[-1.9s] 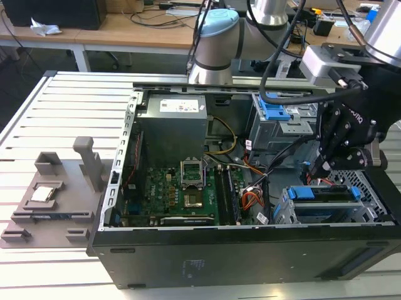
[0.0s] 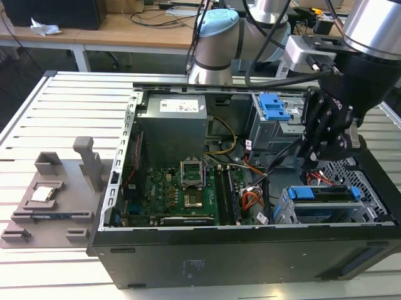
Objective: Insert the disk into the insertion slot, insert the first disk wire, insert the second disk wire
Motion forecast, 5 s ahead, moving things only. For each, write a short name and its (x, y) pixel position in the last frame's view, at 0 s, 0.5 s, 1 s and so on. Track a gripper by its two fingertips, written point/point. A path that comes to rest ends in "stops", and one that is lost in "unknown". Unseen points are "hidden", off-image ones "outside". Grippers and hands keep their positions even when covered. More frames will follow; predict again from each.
blue SATA data cable: (306, 169) (306, 169) (306, 169) (306, 169) (306, 169) (306, 169) (306, 169) (305, 171) (307, 174) (310, 175) (314, 176)
gripper: (305, 155)/(309, 164) (305, 156)/(307, 165) (304, 155)/(307, 164) (305, 159)/(307, 168) (304, 162)/(307, 170) (305, 163)/(306, 169) (305, 165)/(306, 167) (308, 169)/(308, 171) (311, 174)/(311, 176) (315, 177)/(316, 179) (319, 177)/(320, 180)

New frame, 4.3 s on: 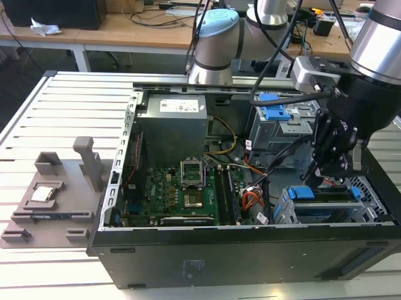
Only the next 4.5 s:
blue SATA data cable: (309, 175) (313, 176) (317, 176) (321, 177) (322, 177) stops
gripper: (313, 176)/(314, 179) (317, 177)/(318, 179) (324, 178)/(325, 180) (327, 178)/(328, 180) (327, 180)/(329, 182) (328, 182)/(329, 184) (328, 183)/(330, 186) (328, 184)/(329, 186) (328, 180)/(332, 186) (333, 174)/(336, 179)

